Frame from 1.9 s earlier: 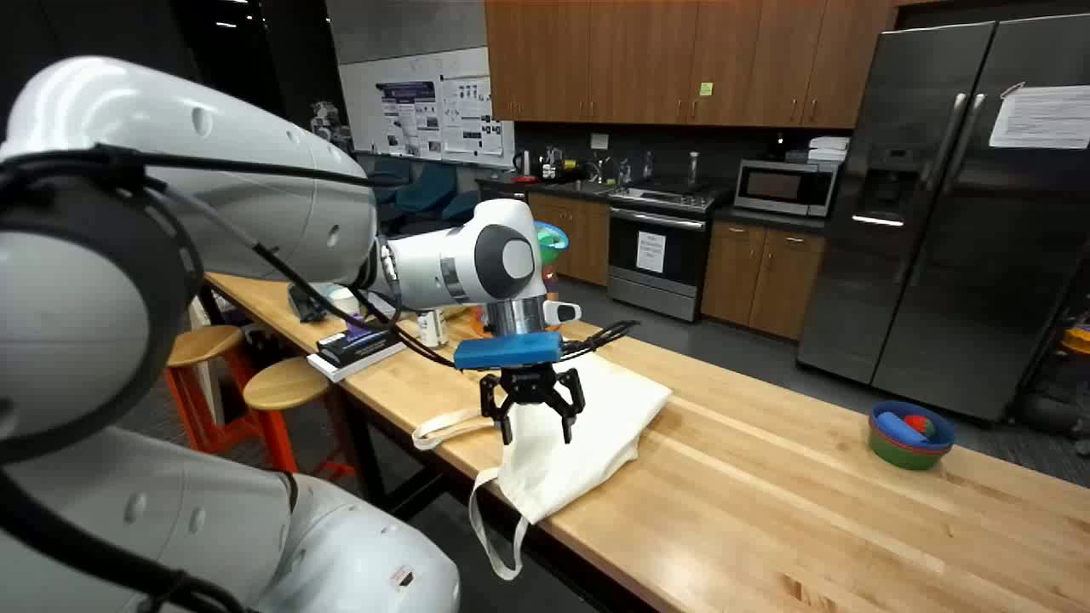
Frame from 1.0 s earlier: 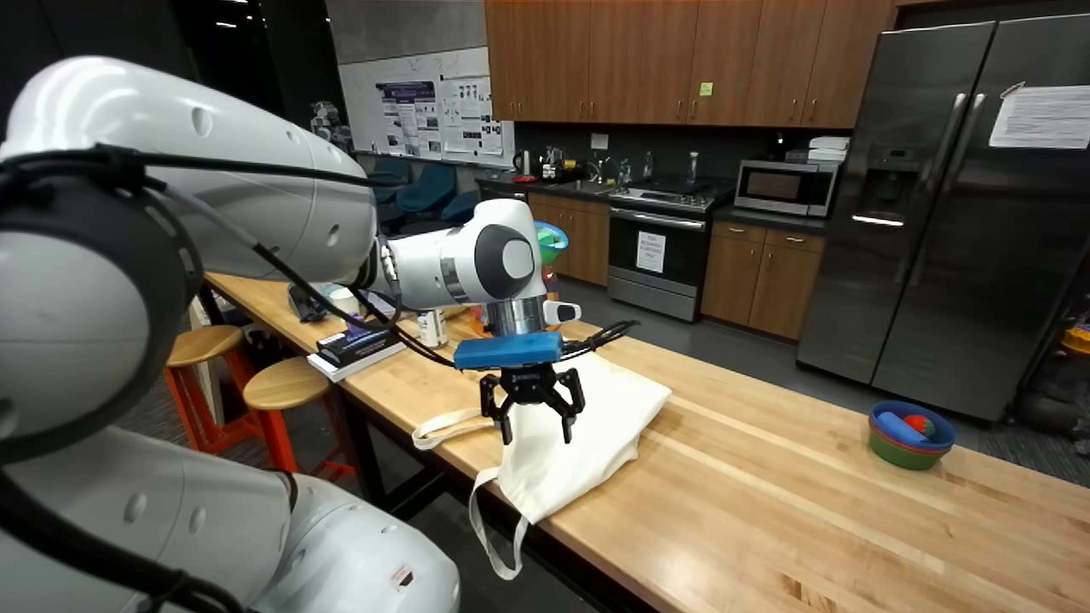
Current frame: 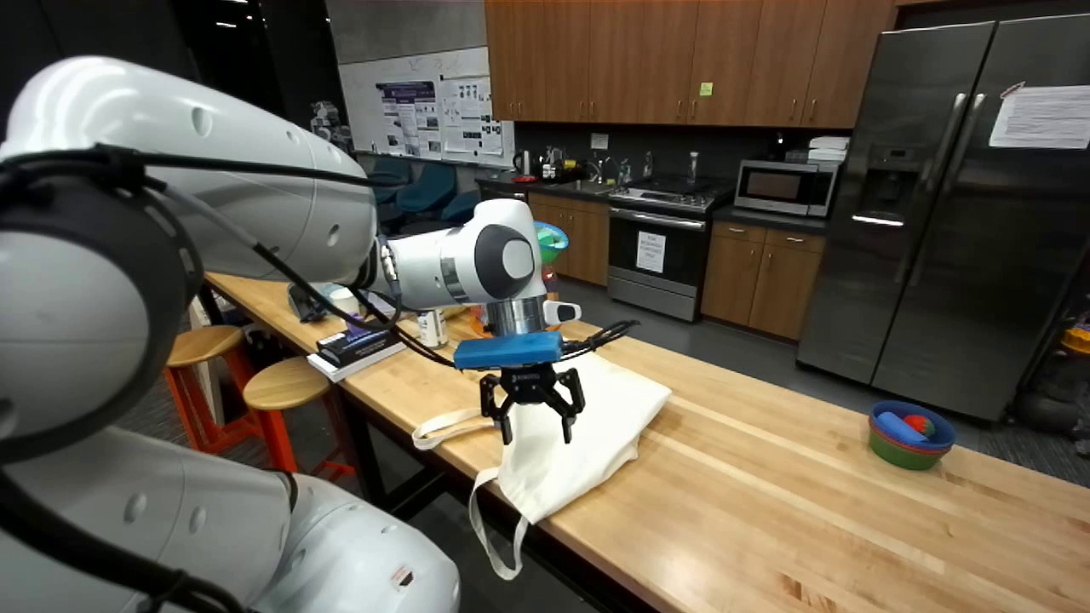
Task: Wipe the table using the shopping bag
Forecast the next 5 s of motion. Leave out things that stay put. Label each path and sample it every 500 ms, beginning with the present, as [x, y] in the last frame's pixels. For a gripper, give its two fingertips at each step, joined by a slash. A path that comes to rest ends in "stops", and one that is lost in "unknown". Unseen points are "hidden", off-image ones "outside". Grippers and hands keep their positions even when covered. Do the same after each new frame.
cream canvas tote bag: [572, 431] [572, 431] [572, 431] [572, 431] [572, 431] [572, 431] [572, 431] [575, 435] [587, 445] [604, 460] [624, 481]
gripper: [568, 442]/[512, 444] [568, 440]/[513, 442] [554, 430]/[504, 435] [535, 415]/[490, 424] [527, 417]/[486, 432] [530, 423]/[492, 442] [528, 434]/[510, 445] [527, 444]/[526, 444] [549, 458]/[548, 458] [571, 469]/[570, 469] [596, 492]/[595, 492]

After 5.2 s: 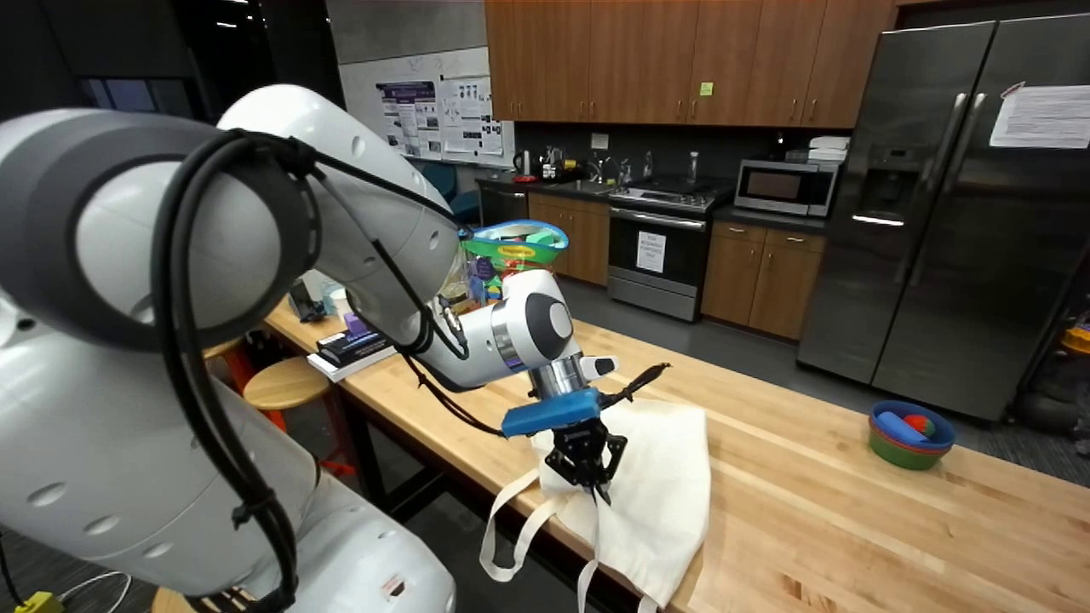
cream canvas tote bag: [632, 490] [652, 505] [666, 494] [673, 470] [662, 443] [640, 416] [620, 399] [600, 383] [588, 383] [578, 385] [581, 395]
gripper: [607, 507]/[605, 507] [641, 522]/[639, 522] [666, 497]/[665, 497] [688, 472]/[687, 472] [674, 424]/[673, 424] [642, 386]/[642, 386] [612, 361]/[611, 362] [585, 342]/[585, 342] [580, 328]/[579, 329] [571, 317]/[570, 318] [576, 328]/[575, 328]

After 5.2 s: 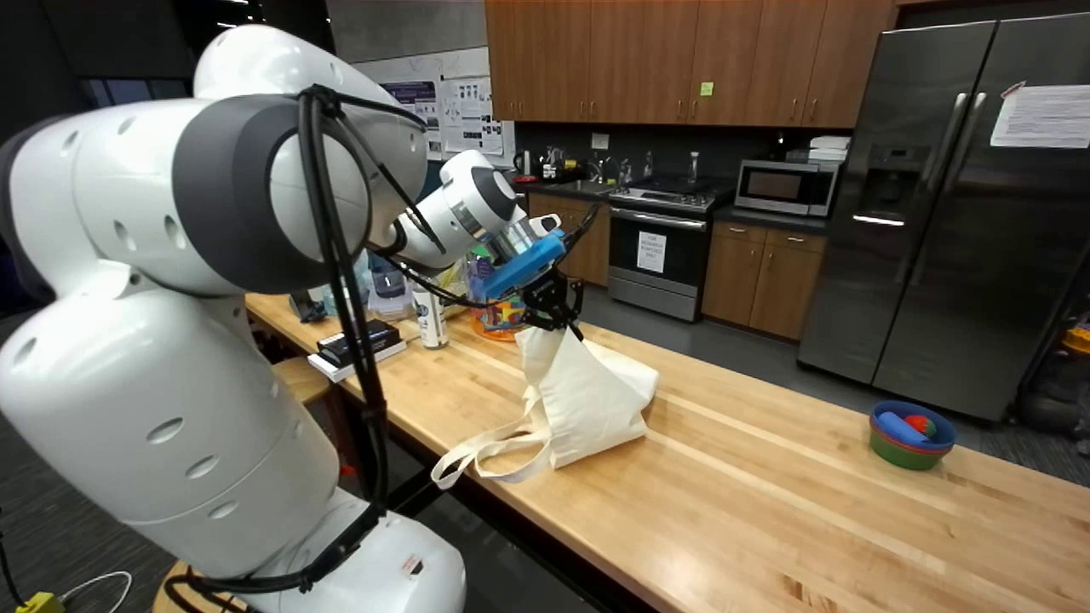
cream canvas tote bag: [582, 398] [607, 430] [635, 467] [657, 492] [670, 493] [682, 487] [690, 468] [696, 441] [672, 414] [624, 386] [575, 357]
gripper: [581, 340]/[580, 341] [606, 382]/[605, 382] [637, 443]/[636, 443] [671, 476]/[670, 476] [696, 475]/[695, 475] [724, 463]/[723, 463] [743, 432]/[742, 432] [748, 398]/[747, 398] [696, 352]/[695, 352] [637, 319]/[636, 319] [572, 293]/[571, 293]

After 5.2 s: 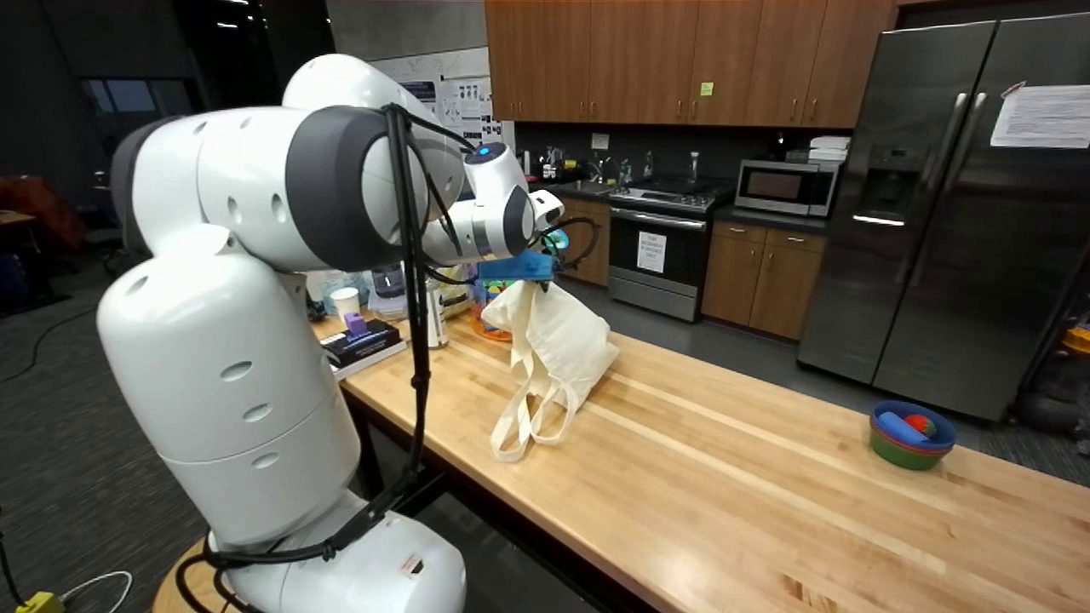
cream canvas tote bag: [555, 346] [529, 371] [536, 392] [567, 425] [597, 458] [622, 474] [642, 472] [662, 468] [681, 436] [676, 395] [650, 367]
gripper: [545, 289]/[544, 289] [524, 332]/[524, 332] [545, 368]/[544, 368] [576, 406]/[575, 406] [598, 449]/[598, 449] [628, 467]/[627, 466] [661, 445]/[660, 445] [702, 429]/[701, 429] [719, 384]/[718, 384] [701, 334]/[700, 334] [659, 307]/[658, 307]

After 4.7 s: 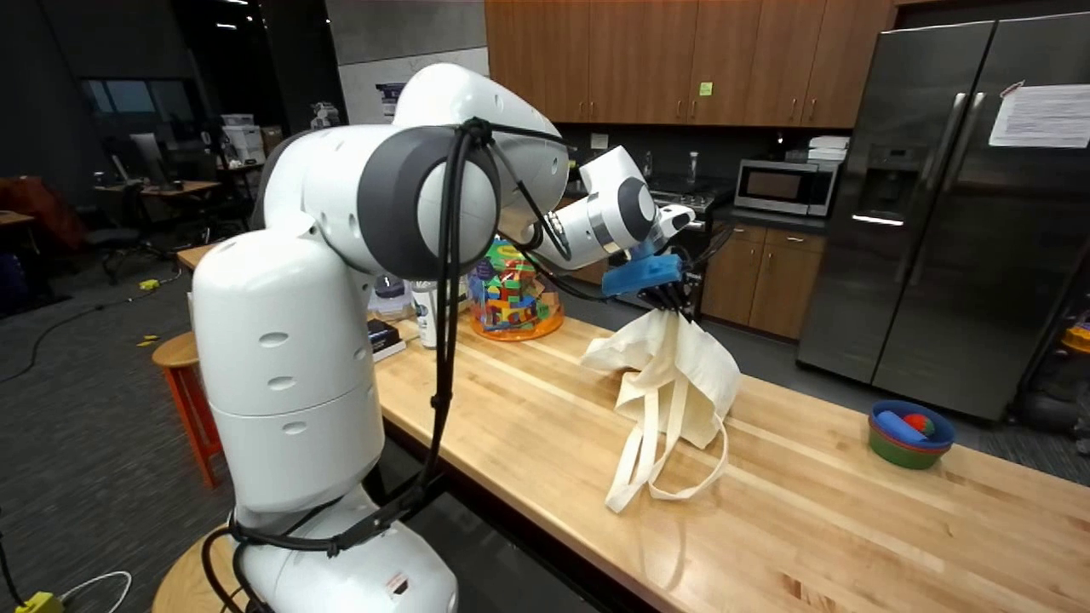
cream canvas tote bag: [671, 380] [639, 361] [601, 356] [580, 371] [606, 418] [666, 480] [712, 519] [721, 506] [710, 457] [686, 415] [645, 382]
gripper: [689, 322]/[688, 322] [645, 303]/[645, 303] [599, 296]/[599, 296] [574, 318]/[574, 318] [619, 384]/[618, 384] [670, 450]/[669, 450] [729, 511]/[728, 510] [734, 450]/[733, 450] [731, 390]/[730, 390] [717, 340]/[716, 340] [657, 293]/[656, 294]

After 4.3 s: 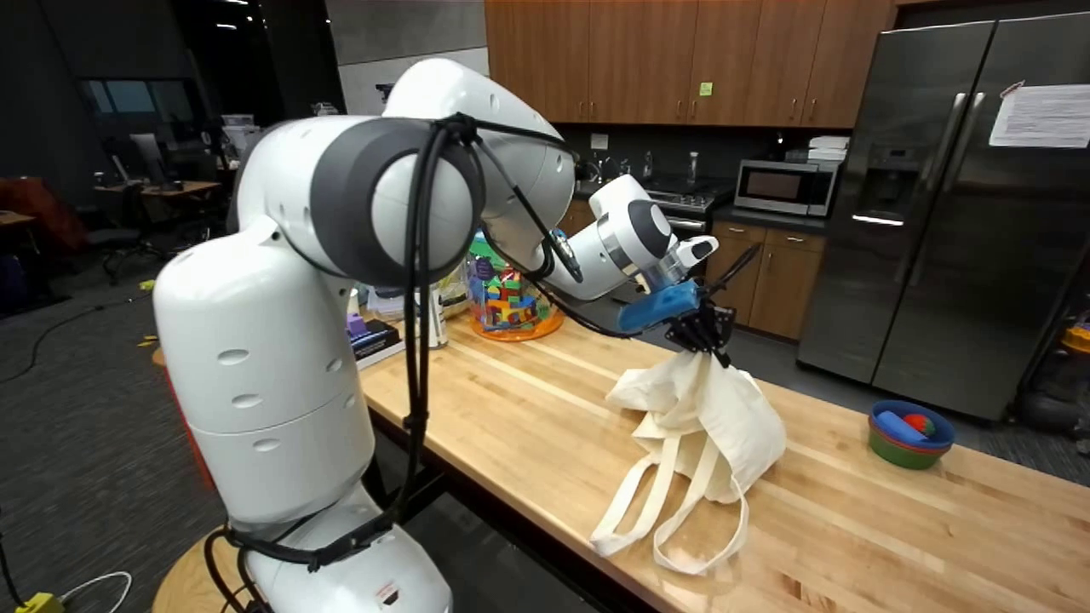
cream canvas tote bag: [705, 431] [664, 398] [623, 364] [595, 353] [596, 385] [605, 415] [623, 439] [641, 462] [646, 459] [640, 432] [634, 405]
gripper: [726, 363]/[726, 364] [690, 312]/[689, 312] [626, 279]/[625, 280] [605, 282]/[604, 283] [605, 323]/[604, 323] [612, 368]/[612, 369] [629, 404]/[628, 404] [656, 432]/[655, 432] [666, 416]/[665, 416] [647, 357]/[646, 357] [650, 328]/[648, 329]

